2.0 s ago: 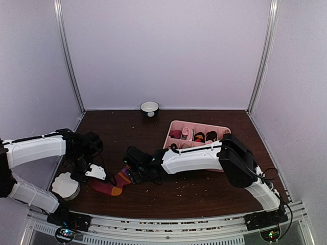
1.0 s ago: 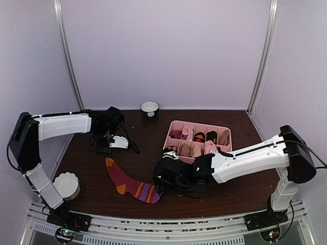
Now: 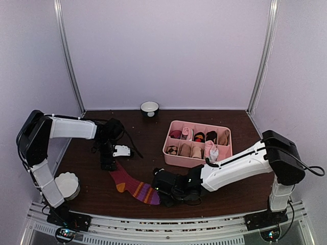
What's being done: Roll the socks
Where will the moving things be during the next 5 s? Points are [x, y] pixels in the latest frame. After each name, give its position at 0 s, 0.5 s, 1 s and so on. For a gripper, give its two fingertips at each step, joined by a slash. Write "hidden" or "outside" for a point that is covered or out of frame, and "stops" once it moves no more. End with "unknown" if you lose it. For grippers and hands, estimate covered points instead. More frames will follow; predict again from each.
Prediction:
red striped sock: [132, 186] [132, 173] [132, 173] [131, 172] [129, 172] [127, 171] stops
robot's left gripper: [112, 152]/[112, 170] [124, 137]/[125, 154] [111, 101]/[119, 119] [101, 141]/[106, 159] [87, 155]/[91, 173] [87, 158]/[90, 177] [85, 170]/[84, 191] [85, 174]/[83, 195] [91, 169]/[87, 188] [92, 168]/[89, 186] [96, 167]/[94, 186]
robot's right gripper: [162, 197]/[170, 192] [151, 205]/[158, 200] [136, 207]/[142, 202] [146, 195]/[152, 190] [134, 202]/[136, 200] [130, 202]/[137, 196] [142, 197]/[147, 184] [142, 206]/[140, 196] [137, 200]/[134, 194] [133, 197]/[133, 197] [131, 195]/[131, 195]

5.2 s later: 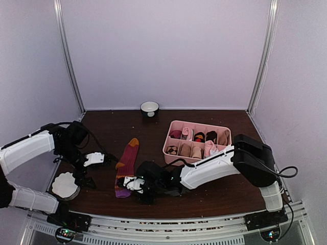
red striped sock: [126, 169] [126, 163] [126, 164] [126, 164] [126, 163] [125, 164] [121, 171] [134, 168] [151, 163] [154, 163] [156, 162]
pink divided organizer box: [198, 145] [198, 145] [198, 145] [198, 145] [198, 145] [198, 145] [198, 145] [203, 144] [209, 143] [215, 143] [221, 144]
robot's left gripper: [98, 169]/[96, 188] [109, 176]/[105, 191] [118, 177]/[115, 188] [118, 179]/[116, 190] [118, 186]/[118, 186] [115, 188]/[115, 188] [111, 192]/[111, 192] [118, 184]/[118, 185] [139, 179]/[139, 179] [139, 183]/[139, 183] [140, 184]/[140, 185]
robot's right gripper: [133, 194]/[133, 194] [132, 184]/[132, 184] [130, 189]/[130, 189] [126, 188]/[126, 188] [130, 185]/[133, 185] [123, 148]/[124, 148] [123, 165]/[123, 165] [142, 160]/[142, 160] [161, 154]/[161, 154] [153, 158]/[168, 155] [167, 165]/[187, 159]

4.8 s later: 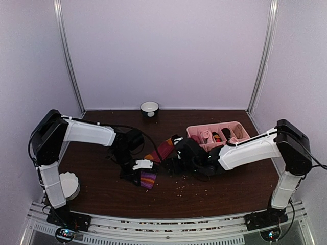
robot's left gripper: [139, 185]/[139, 185] [140, 183]/[140, 183] [140, 183]/[140, 184] [139, 184]/[138, 186] [138, 184]/[138, 186] [135, 175]/[135, 181] [117, 146]/[120, 160] [134, 175]/[132, 184] [137, 182]/[135, 189] [144, 182]/[144, 185] [152, 181]/[151, 187]
robot's right gripper: [164, 164]/[183, 158] [160, 181]/[175, 172] [145, 190]/[152, 183] [142, 187]/[145, 184] [143, 188]/[144, 187] [142, 187]/[142, 187] [147, 187]/[147, 187] [147, 188]/[147, 188] [147, 188]/[147, 188] [151, 187]/[151, 187] [159, 187]/[159, 187]

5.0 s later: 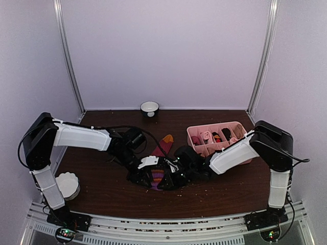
robot's left gripper: [152, 181]/[151, 187] [151, 185]/[150, 189] [150, 190]/[149, 190] [150, 189]/[150, 190] [148, 191]/[148, 191] [148, 190]/[148, 191] [149, 188]/[148, 188] [148, 187]/[148, 187] [147, 185]/[147, 185] stops
robot's right gripper: [159, 187]/[159, 187] [158, 188]/[159, 188] [157, 187]/[157, 187] [163, 177]/[167, 177] [154, 150]/[157, 150] [162, 160]/[163, 159] [163, 160]/[179, 156] [172, 138]/[186, 141] [175, 137]/[188, 135] [222, 173]/[222, 173] [217, 168]/[217, 168]

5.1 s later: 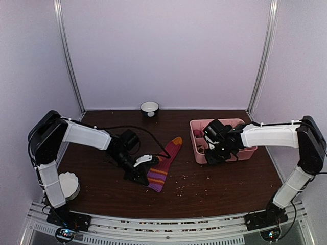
robot's left gripper: [148, 184]/[148, 184] [151, 183]/[151, 183] [150, 183]/[150, 183] [151, 182]/[151, 182] [151, 180]/[151, 181] [151, 175]/[151, 183] [137, 138]/[141, 151] [153, 181]/[150, 188] [159, 177]/[157, 184] [155, 180]/[155, 183] [155, 182]/[155, 182]
robot's right gripper: [211, 161]/[211, 161] [199, 156]/[218, 152] [170, 184]/[181, 175] [153, 185]/[159, 179] [157, 184]/[159, 183] [159, 185]/[159, 185] [160, 186]/[160, 186] [162, 184]/[162, 184] [163, 185]/[163, 185] [164, 185]/[164, 185] [166, 186]/[168, 186]

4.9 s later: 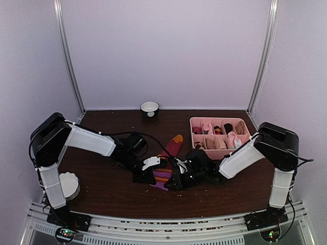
robot's left gripper: [155, 183]/[155, 183] [155, 181]/[155, 182] [155, 183]/[155, 183] [155, 184]/[155, 184] [155, 183]/[155, 184] [155, 184]/[155, 184] [147, 173]/[147, 181] [153, 184]/[150, 193] [153, 183]/[151, 190] [153, 185]/[150, 193] [155, 186]/[155, 186]
robot's right gripper: [165, 186]/[165, 186] [174, 183]/[183, 179] [182, 175]/[199, 168] [168, 196]/[171, 184] [162, 192]/[162, 186] [161, 186]/[162, 184] [161, 188]/[161, 188] [159, 189]/[160, 189] [159, 190]/[159, 190] [159, 191]/[159, 191] [161, 191]/[163, 189]

